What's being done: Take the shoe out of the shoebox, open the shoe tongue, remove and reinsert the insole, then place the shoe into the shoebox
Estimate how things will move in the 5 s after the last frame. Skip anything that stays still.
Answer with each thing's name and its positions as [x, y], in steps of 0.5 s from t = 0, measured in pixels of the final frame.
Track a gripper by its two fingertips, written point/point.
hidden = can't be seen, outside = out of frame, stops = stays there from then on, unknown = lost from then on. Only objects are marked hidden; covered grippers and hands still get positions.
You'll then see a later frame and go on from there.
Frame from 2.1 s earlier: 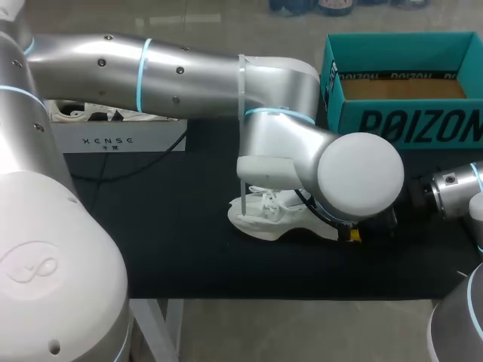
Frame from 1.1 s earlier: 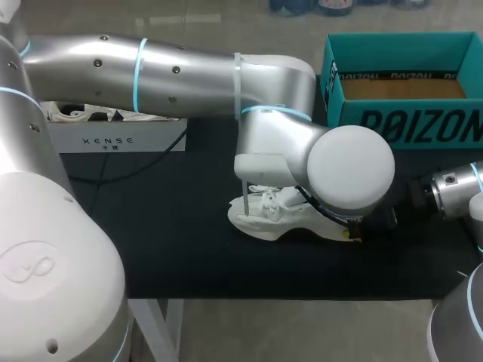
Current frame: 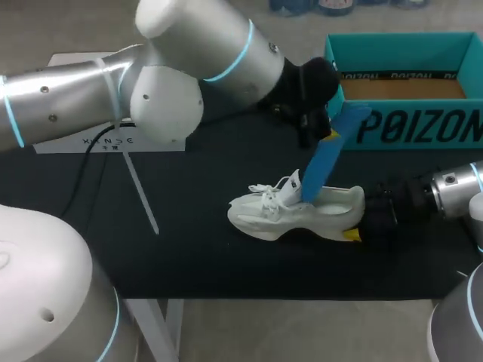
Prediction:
blue and black insole: [329, 153] [324, 133] [319, 118] [317, 102] [304, 84] [274, 89] [265, 94] [260, 96] stops
robot's left gripper: [334, 135]/[334, 137] [324, 112]/[324, 113] [317, 105]/[317, 106] [310, 82]/[310, 83] [294, 62]/[294, 62] [266, 63]/[266, 64] [254, 72]/[253, 72] stops
robot's right gripper: [343, 235]/[339, 208] [343, 235]/[339, 208] [343, 235]/[339, 208] [343, 235]/[339, 208] [343, 235]/[339, 208] [343, 235]/[339, 208] [343, 235]/[339, 208] [346, 236]/[342, 206] [369, 234]/[366, 203] [392, 220]/[388, 189] [397, 204]/[392, 173]

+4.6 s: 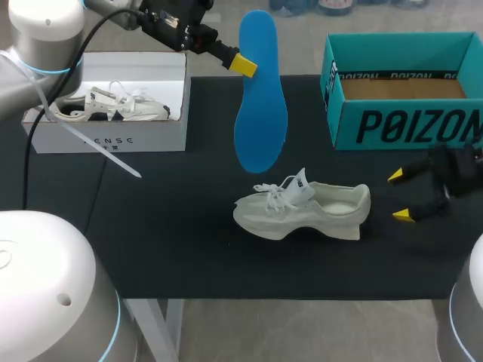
blue and black insole: [260, 96] [260, 96] [260, 96] [260, 96] [260, 96] [260, 96] [265, 95] [273, 94] stops
robot's left gripper: [254, 71]/[254, 71] [254, 71]/[254, 71] [254, 71]/[254, 71] [254, 71]/[254, 71] [254, 71]/[254, 71] [254, 71]/[254, 71] [255, 72]/[254, 72] [267, 68]/[266, 68] stops
robot's right gripper: [395, 216]/[391, 185] [396, 202]/[392, 170] [402, 196]/[397, 164] [400, 197]/[397, 164] [402, 197]/[399, 164] [401, 197]/[398, 164] [401, 197]/[398, 164] [401, 197]/[398, 164] [394, 187]/[394, 156] [367, 184]/[370, 156] [357, 198]/[360, 170]

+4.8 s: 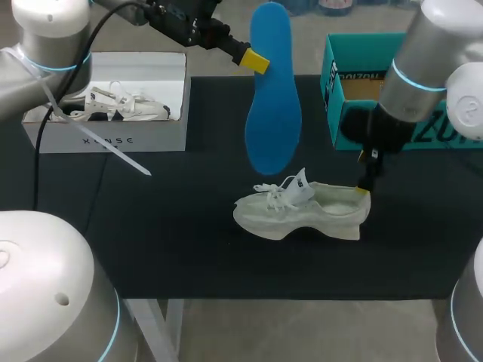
white sneaker: [302, 209] [302, 209] [302, 209] [302, 207] [309, 197] [322, 188] [328, 187] [328, 187] [324, 179] [319, 178] [317, 179]
robot's right gripper: [359, 192]/[363, 165] [351, 200]/[353, 172] [341, 205]/[342, 178] [340, 200]/[340, 193] [341, 190]/[341, 188] [362, 172]/[362, 170] [364, 170]/[364, 168] [364, 170]/[364, 168] [365, 174]/[365, 173] [357, 179]/[358, 178] [354, 180]/[355, 179]

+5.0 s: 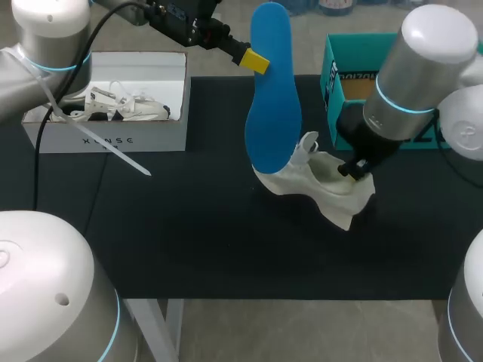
white sneaker: [317, 179] [316, 181] [319, 180] [318, 184] [314, 189] [311, 194] stops
robot's right gripper: [354, 180]/[355, 179] [348, 191]/[350, 191] [344, 205]/[346, 206] [349, 206]/[351, 206] [336, 216]/[338, 216] [329, 220]/[339, 221] [320, 190]/[358, 195] [331, 182]/[372, 188] [332, 182]/[373, 187] [357, 164]/[394, 174] [367, 147]/[391, 168]

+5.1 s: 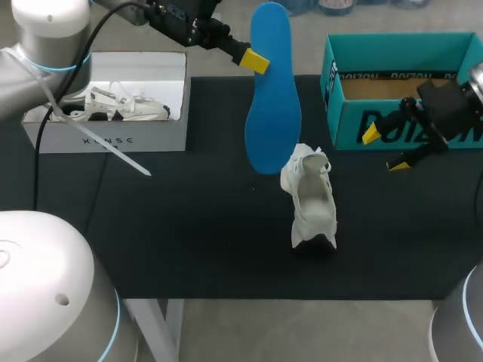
blue and black insole: [272, 93] [272, 93] [272, 93] [272, 93] [272, 93] [272, 93] [272, 93] [264, 98] [249, 141] [244, 162] [244, 164]
robot's left gripper: [266, 67]/[265, 68] [266, 67]/[265, 68] [266, 67]/[265, 68] [266, 67]/[265, 68] [266, 67]/[265, 68] [266, 67]/[265, 68] [266, 67]/[265, 68] [261, 72]/[261, 73] [239, 136]/[238, 138] [233, 156]/[232, 158] [232, 158]/[232, 161]
robot's right gripper: [365, 143]/[387, 166] [342, 125]/[356, 156] [314, 105]/[325, 142] [309, 103]/[314, 140] [308, 101]/[311, 138] stops

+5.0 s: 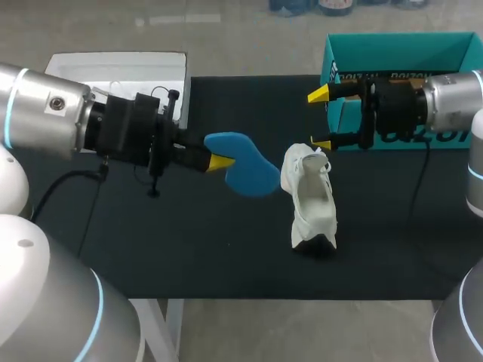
blue and black insole: [244, 164] [244, 164] [260, 161] [257, 177] [259, 186] [266, 174] [276, 161] [291, 153] [305, 147] [310, 141] [309, 139]
robot's left gripper: [232, 158]/[232, 161] [232, 159]/[232, 161] [248, 159]/[248, 161] [250, 181]/[250, 183] [244, 189]/[244, 191] [257, 175]/[257, 176] [266, 162]/[265, 164] [284, 156]/[284, 158] [298, 148]/[298, 150] [306, 145]/[306, 146] [301, 146]/[301, 147]
robot's right gripper: [308, 101]/[311, 137] [308, 101]/[311, 137] [308, 101]/[311, 137] [308, 101]/[311, 137] [308, 101]/[311, 137] [308, 101]/[311, 137] [308, 101]/[311, 137] [308, 101]/[311, 137] [308, 101]/[311, 137] [308, 106]/[310, 133] [309, 119]/[309, 121]

